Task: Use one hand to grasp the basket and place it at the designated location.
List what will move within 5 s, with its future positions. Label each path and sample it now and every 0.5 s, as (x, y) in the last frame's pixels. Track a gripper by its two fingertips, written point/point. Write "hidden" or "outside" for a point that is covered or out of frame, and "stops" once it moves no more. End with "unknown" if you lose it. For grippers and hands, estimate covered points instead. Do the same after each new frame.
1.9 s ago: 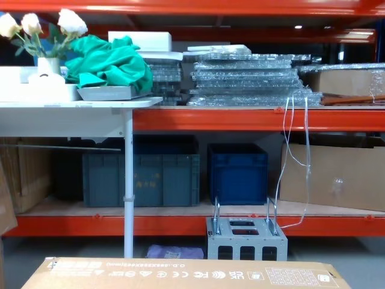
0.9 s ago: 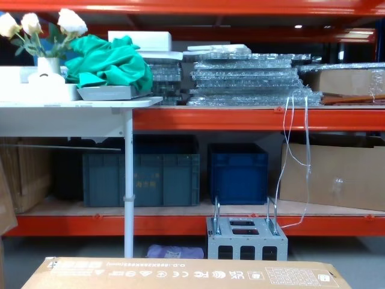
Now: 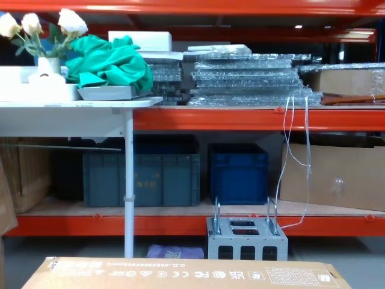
clear plastic basket with brown handle: hidden hidden hidden hidden hidden hidden hidden (366, 189) (349, 200) (329, 211) (310, 220)

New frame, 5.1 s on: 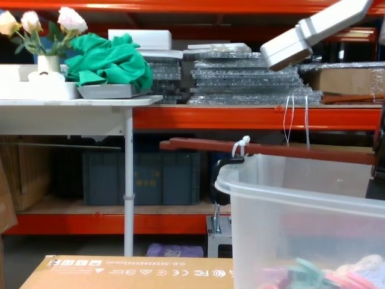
clear plastic basket with brown handle: (307, 222) (283, 236) (270, 252) (267, 263) (265, 273) (265, 272) stops
black two-finger gripper: (374, 200)/(377, 202) (333, 235)/(336, 237) (320, 269)/(324, 272) (318, 280)/(322, 281) (316, 288)/(321, 288) (316, 288)/(321, 288) (314, 288)/(325, 288) (312, 288)/(334, 288) (310, 288)/(342, 288) (312, 261)/(340, 288) (314, 225)/(342, 263)

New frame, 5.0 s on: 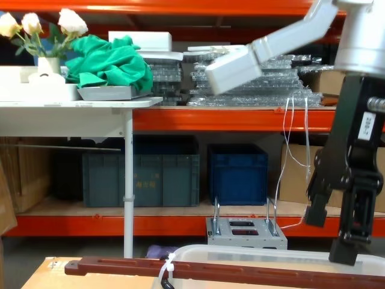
clear plastic basket with brown handle: (265, 269) (265, 269) (265, 269) (265, 269) (265, 269) (265, 269) (265, 269) (265, 269) (263, 269) (262, 270) (277, 253)
black two-finger gripper: (314, 225)/(342, 263) (318, 206)/(346, 244) (317, 206)/(346, 240) (309, 232)/(339, 259) (302, 258)/(333, 278) (297, 277)/(329, 288) (296, 286)/(329, 288) (297, 288)/(323, 288) (307, 288)/(313, 288) (307, 288)/(313, 288) (325, 259)/(330, 260)

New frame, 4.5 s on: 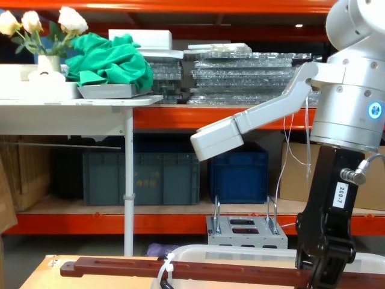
clear plastic basket with brown handle: (262, 270) (277, 253) (292, 236) (319, 215) (353, 191) (368, 140) hidden hidden hidden hidden hidden
black two-finger gripper: (307, 288)/(313, 288) (325, 259)/(330, 260) (343, 229)/(348, 232) outside outside outside outside outside outside outside outside

